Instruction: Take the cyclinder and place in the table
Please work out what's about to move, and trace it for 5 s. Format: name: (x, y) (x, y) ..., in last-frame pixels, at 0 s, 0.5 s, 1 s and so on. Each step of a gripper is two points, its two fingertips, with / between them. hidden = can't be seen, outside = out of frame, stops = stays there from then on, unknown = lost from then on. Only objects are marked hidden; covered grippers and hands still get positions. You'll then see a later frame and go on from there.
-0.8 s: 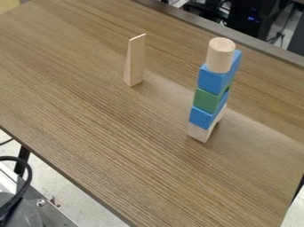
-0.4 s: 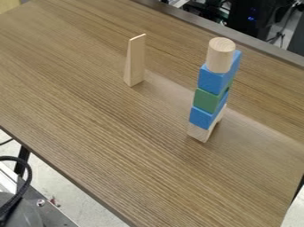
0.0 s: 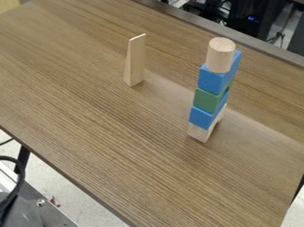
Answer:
wooden cylinder: (220, 55) (220, 55) (220, 55) (220, 55) (219, 54) (217, 52) (207, 20) (191, 20) (183, 41) (179, 51) (179, 61)
black robot gripper: outside outside (190, 24)/(225, 43) (196, 29)/(231, 49) (193, 49)/(223, 67) (194, 59)/(217, 75) (187, 28)/(209, 41) (174, 26)/(191, 37) (168, 45)/(182, 56) (165, 54)/(178, 66) (164, 63)/(178, 75)

